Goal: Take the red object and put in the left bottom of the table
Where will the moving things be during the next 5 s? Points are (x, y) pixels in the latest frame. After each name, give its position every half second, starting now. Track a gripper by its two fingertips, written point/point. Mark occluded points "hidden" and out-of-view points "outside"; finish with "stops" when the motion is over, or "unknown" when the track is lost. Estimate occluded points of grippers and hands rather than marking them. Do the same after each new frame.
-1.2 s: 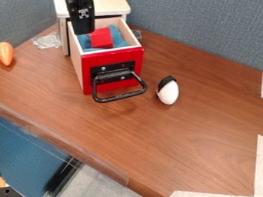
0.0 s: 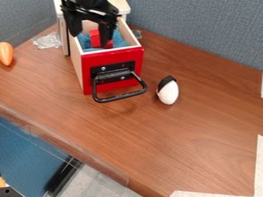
red block: (101, 39) (101, 39) (101, 39) (101, 39) (101, 39) (102, 39) (103, 40) (105, 40) (104, 41) (99, 31) (90, 15)
black robot gripper: (75, 36)/(104, 47) (87, 32)/(116, 39) (84, 28)/(112, 34) (77, 29)/(106, 34) (78, 31)/(108, 33) (80, 32)/(109, 33) (82, 34)/(111, 35) (87, 38)/(116, 38) (90, 44)/(118, 44) (85, 36)/(112, 36) (75, 20)/(104, 21)

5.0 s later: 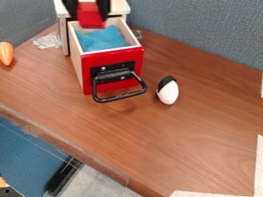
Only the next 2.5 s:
red block: (90, 15) (49, 30) (31, 47) (16, 64) (6, 75) (5, 77)
black robot gripper: (75, 20)/(104, 21) (32, 34)/(61, 38) (14, 50)/(41, 56) (2, 67)/(25, 74) (0, 76)/(13, 84) (0, 75)/(10, 84)

